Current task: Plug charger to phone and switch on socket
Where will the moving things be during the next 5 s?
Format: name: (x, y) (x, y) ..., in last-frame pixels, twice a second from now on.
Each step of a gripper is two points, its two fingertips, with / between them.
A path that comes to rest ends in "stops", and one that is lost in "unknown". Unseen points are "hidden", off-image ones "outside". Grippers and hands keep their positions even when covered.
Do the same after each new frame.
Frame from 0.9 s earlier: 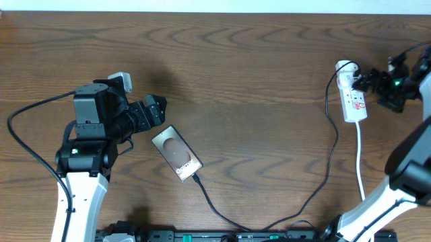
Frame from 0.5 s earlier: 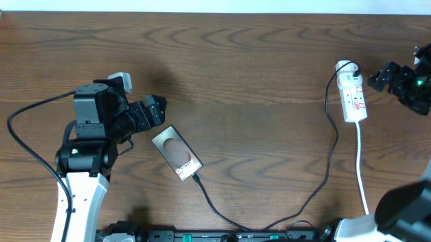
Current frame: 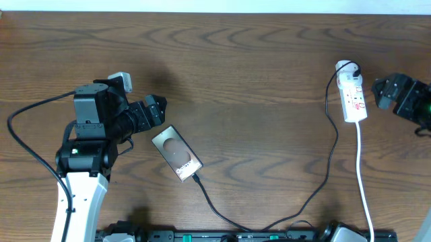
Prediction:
robot's left gripper: (137, 107)/(165, 100) (137, 107)/(165, 100) (136, 111)/(164, 104) (122, 117)/(154, 117) (107, 121)/(142, 126) (115, 129)/(148, 132) (118, 135)/(152, 139) stops
robot's right gripper: (375, 85)/(411, 100) (376, 87)/(414, 102) (376, 87)/(414, 102) (376, 87)/(414, 102) (376, 87)/(414, 102) (376, 87)/(414, 102) (376, 87)/(414, 102) (376, 87)/(414, 102) (376, 87)/(414, 102) (378, 83)/(417, 97) (339, 91)/(379, 89)

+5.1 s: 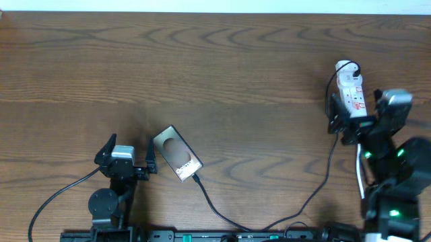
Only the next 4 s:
robot's right gripper: (332, 96)/(373, 92) (310, 127)/(347, 121) (317, 135)/(355, 138) stops

